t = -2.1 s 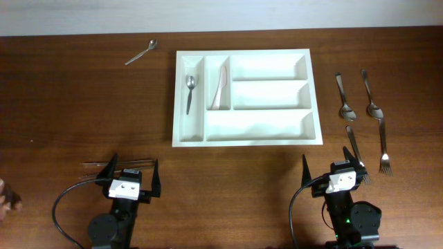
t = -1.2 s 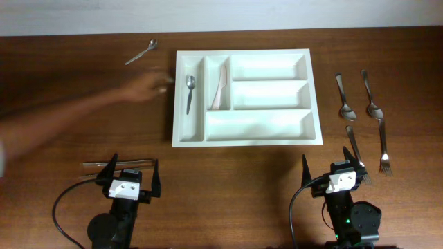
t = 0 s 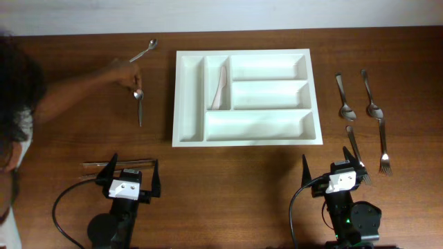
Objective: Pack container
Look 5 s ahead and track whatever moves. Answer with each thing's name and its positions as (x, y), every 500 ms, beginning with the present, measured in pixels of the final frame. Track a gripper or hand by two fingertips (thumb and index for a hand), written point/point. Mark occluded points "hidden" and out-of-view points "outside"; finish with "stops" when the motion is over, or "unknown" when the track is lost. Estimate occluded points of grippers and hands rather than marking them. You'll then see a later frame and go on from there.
pink plastic knife: (219, 88) (219, 88) (218, 88) (216, 88) (216, 87) (217, 76) (154, 88) (113, 109) (113, 114) stops
small metal teaspoon: (143, 52) (143, 52) (143, 52) (143, 52) (143, 52) (143, 52) (143, 52) (143, 52) (143, 51) (126, 71) (99, 104)
human hand: (134, 91)/(141, 90) (219, 97)/(226, 67) (217, 98)/(225, 75) (212, 91)/(223, 90) (211, 96)/(222, 90) (212, 83)/(222, 77) (152, 93)/(160, 87) (108, 107)/(120, 99) (119, 82)/(128, 74) (115, 86)/(119, 74) (95, 121)/(97, 103)

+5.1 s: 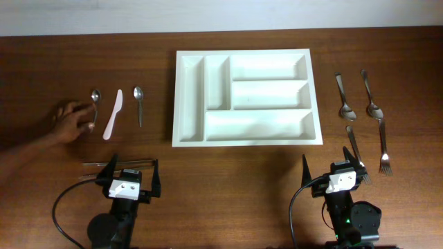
robot's right gripper: (305, 156)/(342, 148) (305, 156)/(342, 148) (305, 156)/(342, 148) (305, 156)/(342, 148) (305, 156)/(342, 148) (302, 155)/(337, 148) (301, 150)/(337, 139) (283, 131)/(312, 125) (299, 125)/(332, 122) (344, 132)/(379, 132) (344, 149)/(376, 148)

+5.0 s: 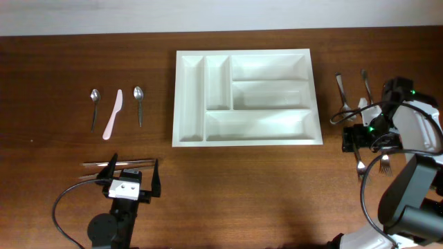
metal fork: (358, 155) (358, 155) (358, 155) (358, 155) (358, 155) (358, 155) (358, 155) (359, 155) (364, 135) (343, 92) (305, 53)
robot's right gripper: (344, 150)/(376, 149) (344, 156)/(375, 154) (344, 156)/(374, 151) (344, 160)/(374, 157) (342, 163)/(370, 159) (343, 160)/(371, 157) (351, 160)/(364, 159) (356, 160)/(359, 160) (354, 152)/(354, 152) (366, 91)/(366, 91) (297, 47)/(297, 48)

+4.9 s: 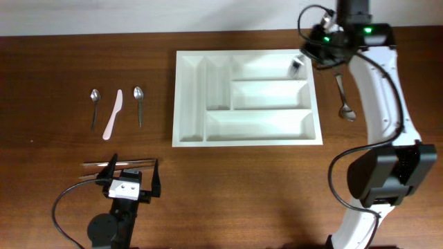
metal fork: (313, 53) (283, 67) (275, 82) (276, 91) (273, 97) (270, 103) stops
robot's right gripper: (305, 50)/(305, 50) (279, 61)/(279, 61) (269, 79)/(269, 80) (275, 87)/(275, 90) (285, 77)/(293, 94) (341, 84)/(377, 86) (368, 129)/(402, 132) (363, 144)/(395, 146) (362, 143)/(393, 144) (367, 146)/(398, 148) (368, 147)/(396, 150)

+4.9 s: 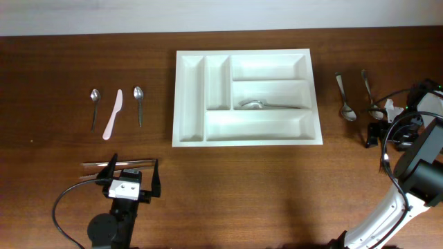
metal fork: (384, 147) (395, 133) (406, 119) (418, 104) (360, 79) (307, 71) (283, 80) (276, 91) (269, 102) stops
robot's right gripper: (368, 147)/(397, 150) (377, 147)/(386, 148) (382, 149)/(382, 149) (417, 107)/(417, 107) (365, 72)/(366, 72) (303, 68)/(304, 69) (271, 78)/(271, 80) (269, 76)/(271, 88) (312, 69)/(343, 77) (330, 82)/(361, 77) (331, 92)/(361, 88)

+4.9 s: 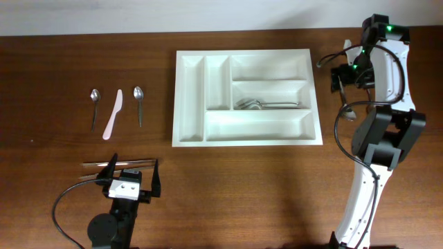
large metal spoon: (345, 99) (345, 99) (345, 99) (345, 99) (345, 99) (345, 99) (345, 99) (345, 99) (346, 98) (356, 63) (324, 42)
robot's right gripper: (332, 91)/(361, 87) (328, 97)/(357, 94) (328, 95)/(357, 91) (328, 97)/(356, 93) (327, 97)/(355, 93) (325, 100)/(353, 96) (328, 100)/(347, 97) (339, 100)/(345, 100) (342, 100)/(342, 100) (355, 60)/(355, 60) (316, 33)/(316, 33)

